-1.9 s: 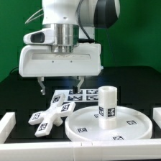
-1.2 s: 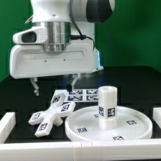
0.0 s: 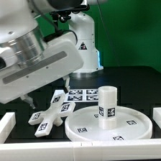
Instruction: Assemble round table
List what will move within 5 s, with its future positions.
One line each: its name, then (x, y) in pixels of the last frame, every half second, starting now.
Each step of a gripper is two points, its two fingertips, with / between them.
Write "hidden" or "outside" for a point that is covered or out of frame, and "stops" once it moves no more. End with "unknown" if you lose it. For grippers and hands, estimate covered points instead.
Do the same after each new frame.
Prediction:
white cross-shaped table base: (52, 114) (52, 114) (52, 114) (52, 114) (52, 114) (52, 115) (52, 115) (51, 115) (54, 106) (60, 91) (70, 74)
gripper: (38, 105)/(64, 93) (36, 107)/(62, 96) (35, 114)/(61, 103) (33, 115)/(58, 102) (33, 115)/(58, 102) (39, 123)/(63, 110) (39, 123)/(63, 110) (42, 121)/(59, 112) (44, 110)/(62, 102) (51, 93)/(70, 86) (57, 82)/(76, 75)

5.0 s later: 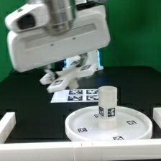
white cross-shaped table base: (70, 74) (80, 71) (91, 68) (98, 70) (105, 72) (107, 76) (108, 79) (109, 81) (109, 82) stops
gripper: (57, 82)/(76, 75) (65, 79)/(84, 73) (82, 72)/(98, 68) (96, 70)/(109, 68) (99, 74)/(111, 72) (99, 79)/(109, 77) (102, 82)/(112, 79) (101, 84)/(113, 81) (99, 81)/(114, 76) (102, 77)/(117, 72) (99, 74)/(115, 68)

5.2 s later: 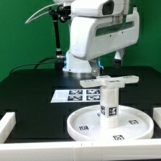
gripper: (99, 75)/(116, 67) (99, 74)/(117, 67) (101, 72)/(121, 65) (100, 79)/(118, 72) (101, 80)/(118, 73) (101, 83)/(117, 75) (101, 85)/(117, 77) (100, 87)/(116, 79) (103, 86)/(114, 80) (101, 86)/(115, 81) (98, 85)/(117, 82)

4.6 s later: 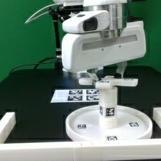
white cross-shaped table base: (108, 83) (108, 83) (108, 83) (108, 84) (107, 84) (105, 85) (104, 84) (105, 84) (106, 86) stops
gripper: (100, 86)/(116, 81) (98, 85)/(118, 82) (99, 84)/(119, 83) (99, 85)/(116, 85) (101, 85)/(114, 86) (103, 85)/(107, 87) (107, 85)/(102, 87) (111, 83)/(100, 86) (115, 82)/(99, 87) (119, 69)/(105, 72) (115, 69)/(119, 71)

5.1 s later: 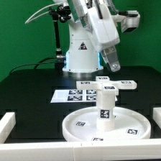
gripper: (113, 69)/(116, 70) (103, 73)/(122, 70) (104, 75)/(133, 71) (100, 77)/(130, 70) (101, 79)/(124, 70) (101, 82)/(119, 74) (97, 86)/(115, 78) (94, 91)/(112, 82) (97, 90)/(110, 84) (96, 90)/(111, 84) (94, 89)/(114, 86)

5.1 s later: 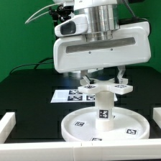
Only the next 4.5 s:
white cross-shaped table base: (105, 86) (108, 87) (111, 87) (114, 87) (117, 86) (117, 86) (117, 87) stops
white round tabletop with leg: (105, 122) (109, 122) (112, 122) (115, 122) (117, 122) stops
gripper: (95, 88)/(115, 86) (98, 88)/(118, 87) (103, 87)/(118, 88) (110, 86)/(119, 89) (115, 85)/(119, 89) (120, 85)/(115, 90) (124, 85)/(112, 90) (124, 74)/(115, 79) (118, 72)/(126, 74) (115, 75)/(135, 74)

